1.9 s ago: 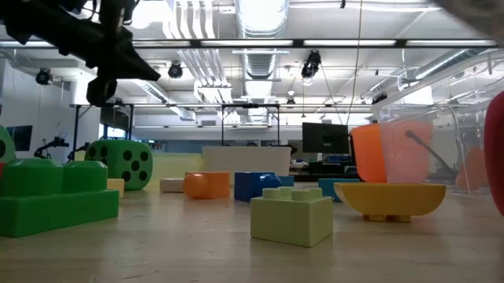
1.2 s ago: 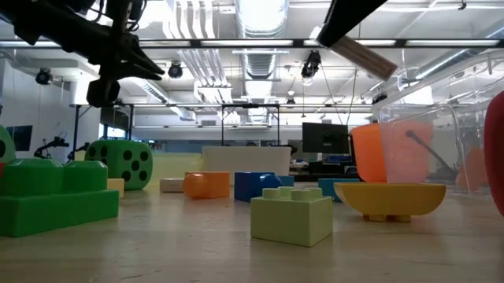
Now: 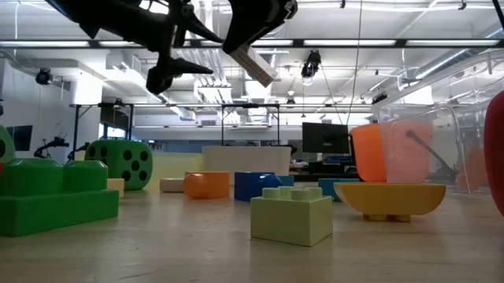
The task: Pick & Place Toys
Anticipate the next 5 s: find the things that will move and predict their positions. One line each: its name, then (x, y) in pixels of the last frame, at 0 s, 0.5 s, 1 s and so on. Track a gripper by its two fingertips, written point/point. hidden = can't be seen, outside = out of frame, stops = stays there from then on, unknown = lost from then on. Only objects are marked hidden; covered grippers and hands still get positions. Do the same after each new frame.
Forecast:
long wooden block: (251, 64) (243, 70) (232, 72) (226, 82) (219, 92) (222, 103) (231, 116) (236, 133) (247, 142) (238, 154) hidden
robot's left gripper: (214, 71)/(222, 43) (220, 66)/(227, 37) (221, 71)/(227, 53) (222, 66)/(223, 61) (213, 81)/(215, 77) (213, 86)/(215, 82) (225, 109)/(227, 107) (239, 122)/(242, 120) (243, 136)/(246, 134) (237, 148)/(241, 146) (232, 152)/(236, 150)
robot's right gripper: (228, 49)/(242, 44) (215, 58)/(230, 52) (210, 56)/(225, 50) (204, 49)/(225, 43) (223, 47)/(247, 40) (264, 28)/(290, 32) outside/(325, 1) outside outside/(376, 8) stops

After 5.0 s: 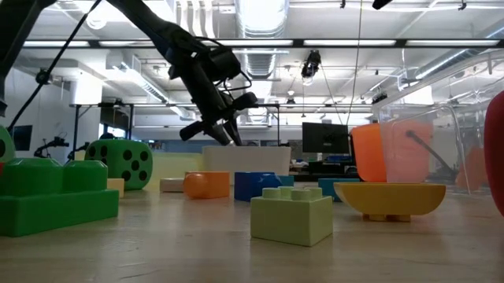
robot's left gripper: (232, 152)/(236, 150) (223, 159)/(234, 155) (224, 158)/(235, 154) (224, 158)/(235, 153) (211, 147)/(221, 142) (158, 114)/(165, 110) (119, 113)/(133, 114) (104, 132)/(129, 124) (107, 146)/(133, 134) (107, 154)/(134, 140) (116, 164)/(142, 142)
robot's right gripper: outside/(376, 8) outside/(376, 8) outside/(376, 8) outside/(376, 8) outside/(377, 9) (355, 17)/(376, 23) (353, 24)/(372, 26) (353, 25)/(371, 25) (351, 24)/(369, 24) stops

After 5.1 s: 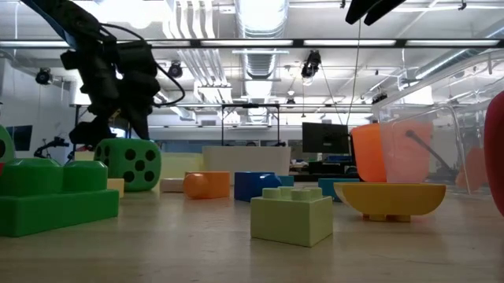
green foam die: (128, 164) (134, 164) (146, 155) (160, 133) (157, 119) (135, 125) (123, 134) (123, 143) (120, 151) (116, 159) (113, 163)
robot's left gripper: (117, 163)/(143, 141) (129, 159)/(138, 150) (137, 155)/(146, 147) (157, 118)/(163, 110) (152, 109)/(159, 104) (121, 110)/(128, 110) (125, 124)/(129, 125) (131, 130)/(131, 133) (130, 139)/(129, 143) (120, 149)/(119, 153) (122, 148)/(120, 156)

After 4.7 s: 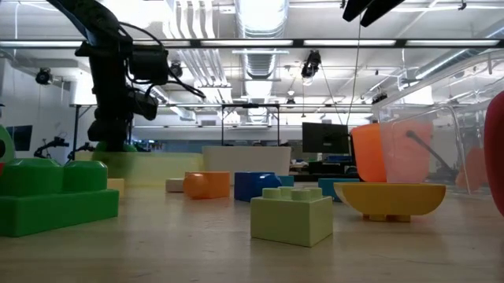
robot's left gripper: (122, 149)/(121, 153) (122, 147)/(120, 157) (125, 138)/(122, 151) (98, 124)/(106, 131) (85, 119)/(81, 123) (38, 136)/(55, 142) (31, 147)/(59, 154) (46, 153)/(76, 156) (28, 175)/(61, 177) (35, 193)/(65, 192) (45, 190)/(70, 189)
robot's right gripper: (347, 20)/(364, 25) (348, 21)/(364, 26) (348, 21)/(364, 26) (347, 20)/(363, 26) (345, 19)/(362, 25) (341, 14)/(356, 23) (331, 5)/(345, 16) (340, 1)/(350, 15) outside/(355, 5) outside/(356, 2) outside/(358, 2)

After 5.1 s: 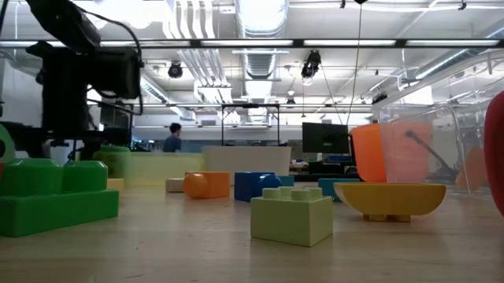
red toy brick: hidden (154, 134) (197, 41) (214, 21) (229, 38) (237, 23) (249, 17) (256, 20) (256, 13) (278, 17) (300, 21)
robot's left gripper: (56, 188)/(80, 187) (148, 144)/(162, 137) (206, 56)/(207, 30) (220, 46)/(217, 24) (229, 56)/(234, 38) (241, 37)/(245, 19) (251, 33)/(256, 14) (256, 34)/(261, 16) (251, 48)/(265, 3) (237, 49)/(249, 3) (211, 45)/(221, 0)
robot's right gripper: outside/(358, 2) outside/(348, 3) outside outside outside/(273, 16) (250, 10)/(272, 22) (252, 16)/(271, 25) (260, 20)/(262, 21) (261, 21)/(261, 21) (261, 22)/(261, 22) (296, 26)/(296, 26)

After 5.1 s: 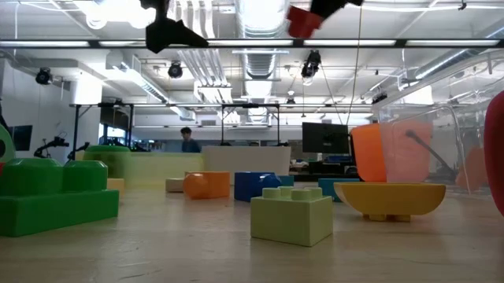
red toy brick: (304, 22) (373, 20) (392, 12) (445, 29) (486, 89) (495, 114) (492, 122) (489, 119) (469, 121) (438, 127) (420, 131)
clear plastic bin: (455, 126) (455, 126) (455, 126) (455, 126) (455, 126) (451, 126) (445, 126) (439, 126) stops
robot's left gripper: (206, 43)/outside (183, 51)/(184, 8) (180, 62)/(181, 22) (182, 60)/(183, 20) (182, 59)/(183, 19) stops
robot's right gripper: (314, 31)/(314, 31) (379, 31)/(379, 31) (400, 23)/(400, 23) (452, 46)/(452, 46) (491, 97)/(491, 97) (500, 114)/(500, 114) (487, 131)/(487, 131) (489, 126)/(489, 126) (459, 121)/(459, 121) (427, 130)/(427, 130) (423, 131)/(423, 131)

